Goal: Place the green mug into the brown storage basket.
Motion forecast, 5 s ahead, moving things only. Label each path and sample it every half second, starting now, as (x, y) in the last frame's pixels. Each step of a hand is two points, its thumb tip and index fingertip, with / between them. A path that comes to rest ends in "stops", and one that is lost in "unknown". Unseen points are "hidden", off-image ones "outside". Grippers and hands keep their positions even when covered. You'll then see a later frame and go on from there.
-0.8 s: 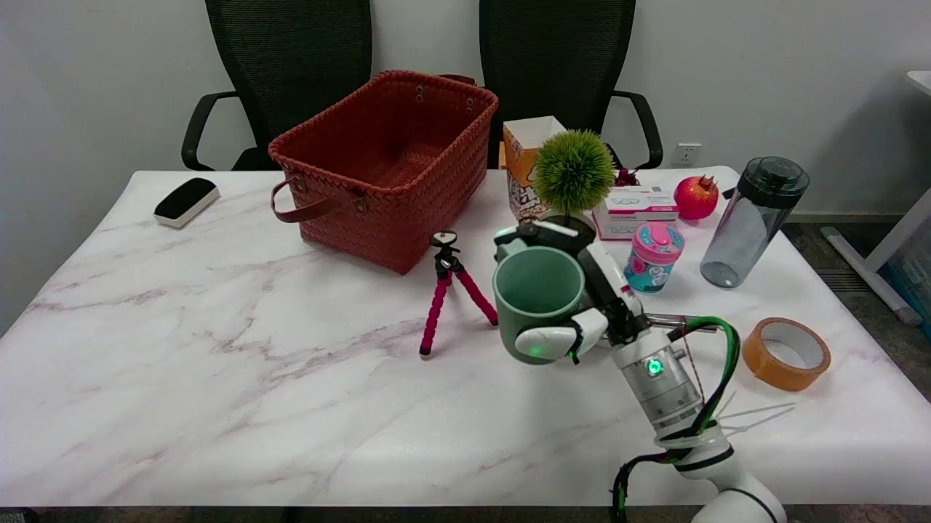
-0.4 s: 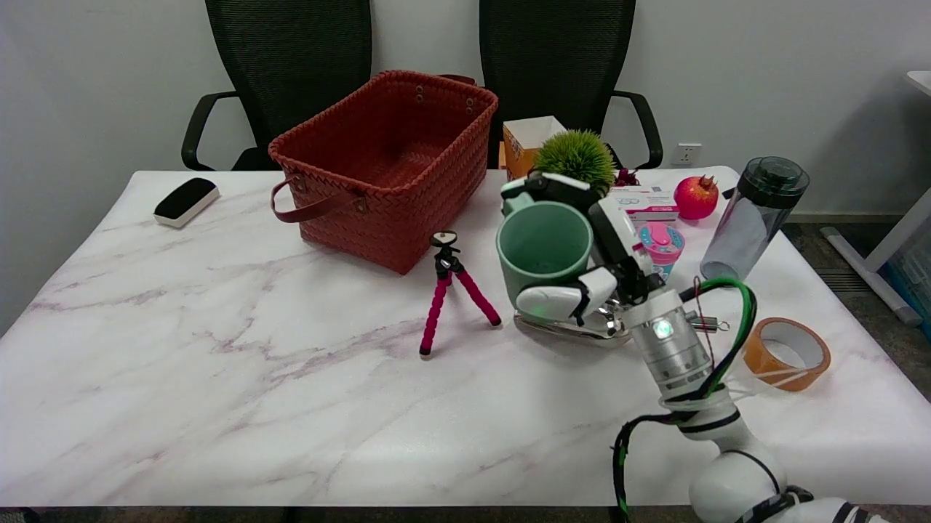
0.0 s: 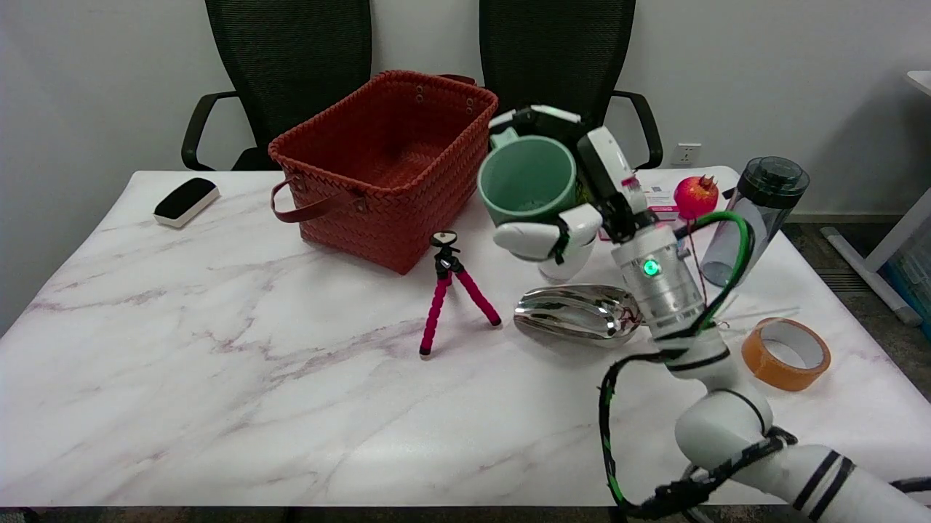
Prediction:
green mug: (529, 192) (491, 125) (444, 74) (387, 75) (351, 85) (359, 102) (399, 131) (431, 157) stops
white five-fingered robot hand: (496, 235)/(492, 126) (447, 159)/(459, 59) (391, 97)/(416, 14) (329, 93)/(363, 25) (290, 103)/(331, 40) (305, 126)/(342, 35) (331, 143)/(367, 15) (317, 111)/(374, 10) (308, 37)/(386, 0) (355, 15)/(430, 0) (406, 38)/(457, 0)

